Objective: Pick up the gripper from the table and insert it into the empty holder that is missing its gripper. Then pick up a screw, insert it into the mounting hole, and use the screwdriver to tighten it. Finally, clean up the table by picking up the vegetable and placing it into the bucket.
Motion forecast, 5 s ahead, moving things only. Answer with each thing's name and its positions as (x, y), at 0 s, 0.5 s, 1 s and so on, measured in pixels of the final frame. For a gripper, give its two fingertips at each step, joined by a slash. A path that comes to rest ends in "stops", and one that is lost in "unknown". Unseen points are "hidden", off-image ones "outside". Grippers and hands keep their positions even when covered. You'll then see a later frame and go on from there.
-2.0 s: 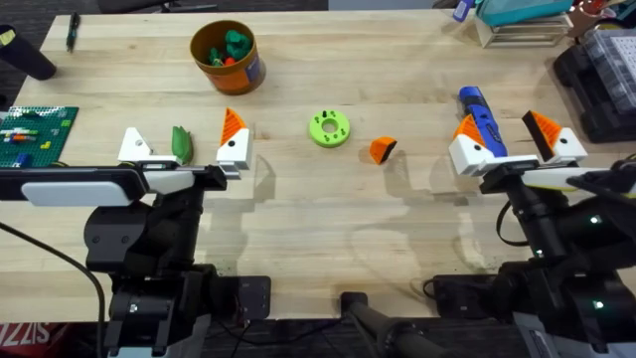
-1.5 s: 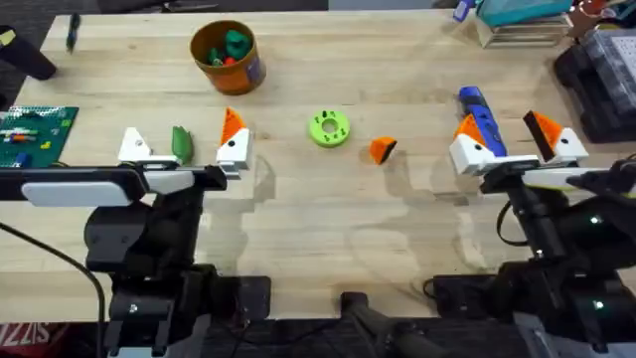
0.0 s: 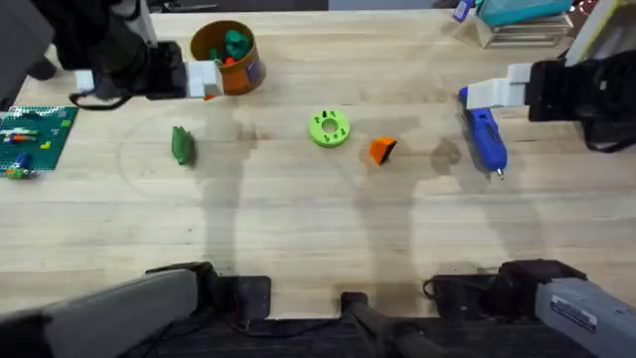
left gripper: (111, 96)/(208, 98) (143, 141)/(214, 133) (164, 135)/(212, 132) (162, 100)/(230, 99) (189, 81)/(271, 88) (206, 91)/(292, 107) (212, 109)/(295, 137) (221, 122)/(303, 155) (230, 128)/(311, 165) (250, 132)/(326, 180) (258, 137)/(330, 191)

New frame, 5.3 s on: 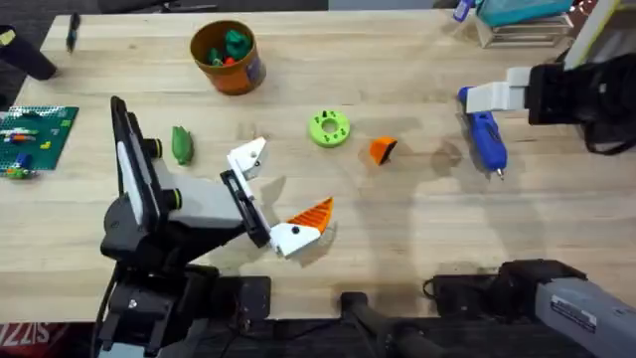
orange gripper finger: (383, 150) (383, 150) (383, 150) (383, 150) (378, 152) (386, 157) (371, 154) (326, 147) (300, 155) (294, 159) (284, 150)
right gripper: (477, 109)/(535, 114) (469, 116)/(529, 116) (379, 155)/(432, 130) (361, 165)/(402, 135) (376, 154)/(387, 146) (384, 157)/(395, 150) (370, 150)/(378, 151) (326, 138)/(334, 152) (303, 145)/(313, 160) (299, 150)/(308, 165) (290, 141)/(299, 157)

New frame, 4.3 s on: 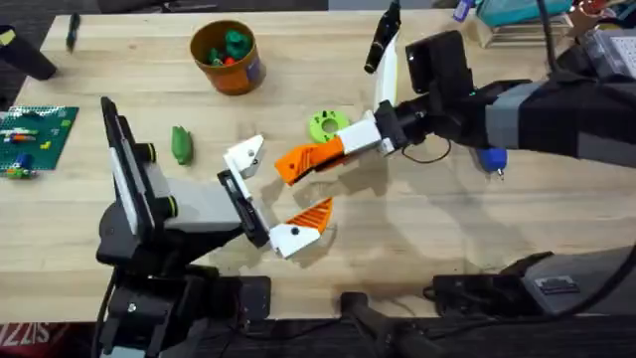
orange gripper finger: (298, 163) (288, 154) (279, 149) (272, 150) (267, 148) (265, 149) (262, 149) (262, 149) (265, 151) (270, 155) (272, 156)
left gripper: (261, 136)/(332, 197) (261, 136)/(332, 195) (258, 134)/(331, 192) (253, 132)/(327, 187) (247, 130)/(324, 181) (248, 131)/(324, 181) (251, 132)/(326, 184) (251, 132)/(325, 184) (255, 134)/(328, 188) (266, 139)/(332, 196) (287, 145)/(333, 199)
right gripper: (302, 153)/(312, 168) (293, 144)/(303, 160) (285, 140)/(294, 156) (276, 140)/(285, 158) (270, 139)/(278, 157) (265, 140)/(272, 158) (260, 141)/(267, 159) (258, 141)/(266, 159) (260, 143)/(268, 161) (273, 141)/(280, 160) (310, 114)/(313, 136)

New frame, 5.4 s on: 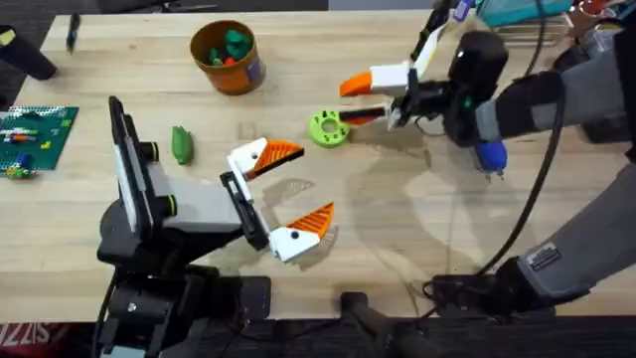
right gripper: (340, 92)/(339, 116) (355, 81)/(363, 106) (359, 95)/(387, 99) (341, 110)/(375, 99) (318, 113)/(346, 101) (317, 112)/(342, 101) (317, 113)/(338, 103) (316, 115)/(337, 105) stops

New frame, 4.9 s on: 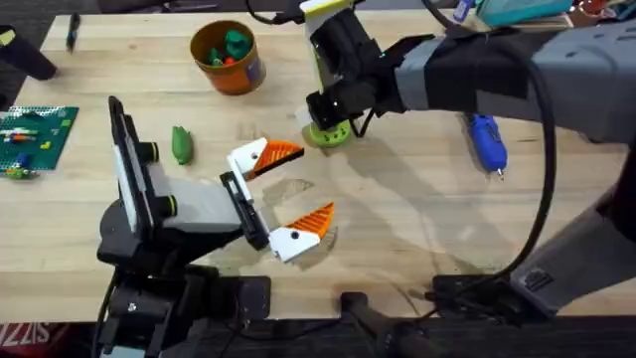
right gripper: (315, 118)/(335, 108) (320, 115)/(330, 111) (322, 114)/(328, 111) (322, 113)/(328, 110) (323, 106)/(329, 103) (326, 92)/(332, 89) (294, 112)/(300, 108) (266, 133)/(272, 129) (262, 145)/(268, 141) (259, 151)/(265, 147) (254, 155)/(260, 151)

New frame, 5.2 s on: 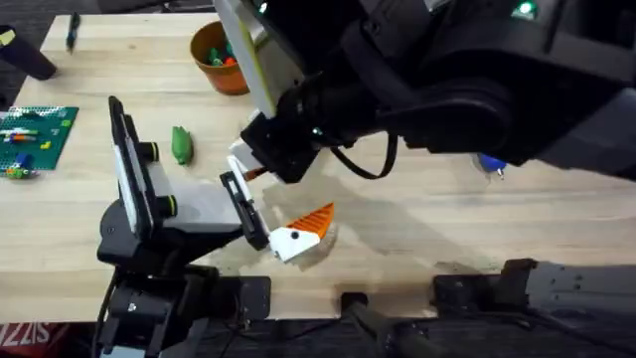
orange gripper finger: (273, 157) (273, 157) (273, 157) hidden hidden hidden hidden (289, 182) stops
left gripper: (304, 150)/(333, 202) (304, 150)/(333, 202) (304, 150)/(333, 202) (304, 150)/(333, 202) (304, 150)/(333, 202) (309, 158)/(329, 193) (315, 167)/(323, 182) (318, 173)/(320, 176) stops
right gripper: (253, 156)/(259, 152) (254, 155)/(260, 151) (252, 157)/(258, 153) (233, 173)/(269, 144) (214, 190)/(279, 134) (226, 177)/(297, 125) (245, 157)/(317, 116) (317, 138)/(387, 111) (435, 120)/(498, 114) (471, 112)/(528, 112) (466, 115)/(518, 99)

